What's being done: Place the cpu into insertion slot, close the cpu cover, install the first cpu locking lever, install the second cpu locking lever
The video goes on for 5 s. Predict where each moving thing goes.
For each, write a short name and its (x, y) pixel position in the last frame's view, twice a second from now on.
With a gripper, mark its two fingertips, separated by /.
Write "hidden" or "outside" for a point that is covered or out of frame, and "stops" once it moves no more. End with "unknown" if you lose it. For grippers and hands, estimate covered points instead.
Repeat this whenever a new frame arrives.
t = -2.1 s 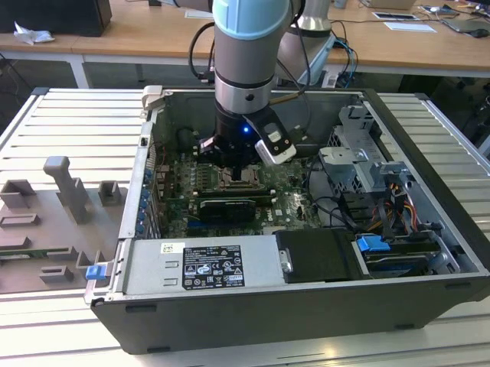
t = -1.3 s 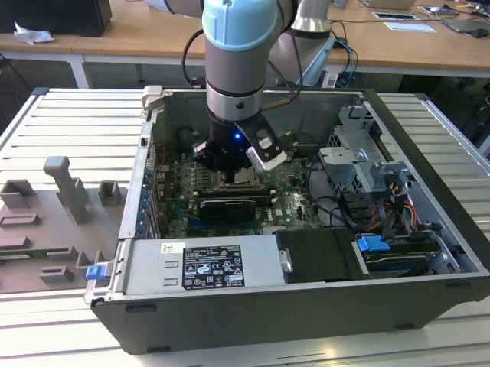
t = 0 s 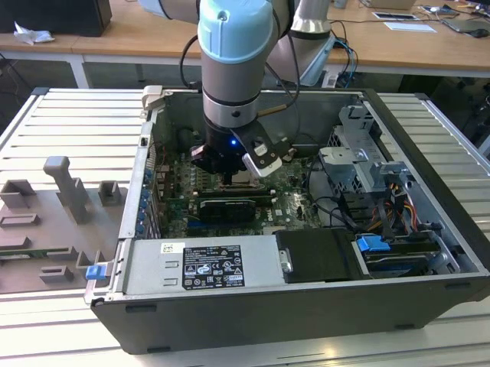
gripper: (228, 184)/(228, 184) (228, 183)/(227, 183) (226, 183)/(226, 183) (225, 182)/(224, 182) (224, 182)/(224, 182) (224, 183)/(223, 183) (224, 184)/(223, 184) (223, 184)/(223, 184) (223, 183)/(223, 183) (223, 176)/(223, 176) (224, 171)/(223, 171)

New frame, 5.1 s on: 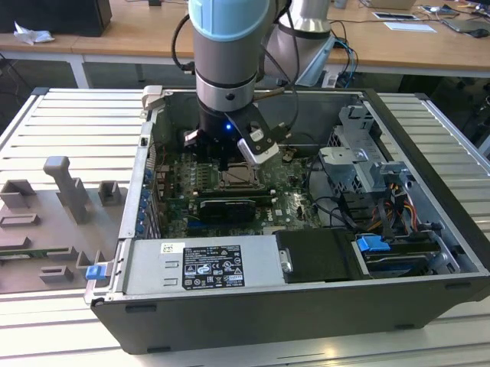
gripper: (224, 170)/(223, 170) (227, 168)/(226, 169) (236, 168)/(236, 168) (240, 169)/(240, 169) (241, 171)/(240, 171) (241, 174)/(241, 174) (235, 180)/(234, 180) (228, 186)/(228, 186) stops

